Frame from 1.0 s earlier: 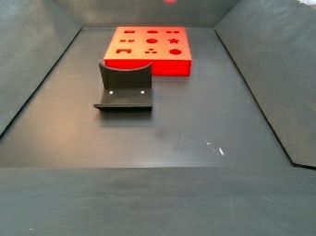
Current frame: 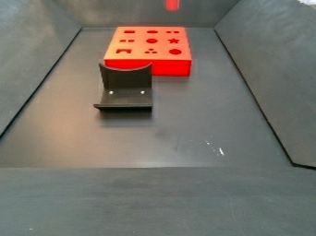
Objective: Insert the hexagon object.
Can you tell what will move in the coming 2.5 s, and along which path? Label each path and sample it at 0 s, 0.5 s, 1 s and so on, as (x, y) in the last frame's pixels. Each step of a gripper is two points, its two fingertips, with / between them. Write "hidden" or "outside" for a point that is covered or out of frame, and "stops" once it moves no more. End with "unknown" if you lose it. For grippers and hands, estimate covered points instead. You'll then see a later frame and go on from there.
red hexagon peg: (172, 5) (171, 10) (170, 16) (170, 21) (176, 26) (178, 30)
robot gripper: outside outside outside outside (171, 5)/(185, 2) (172, 15)/(186, 12)

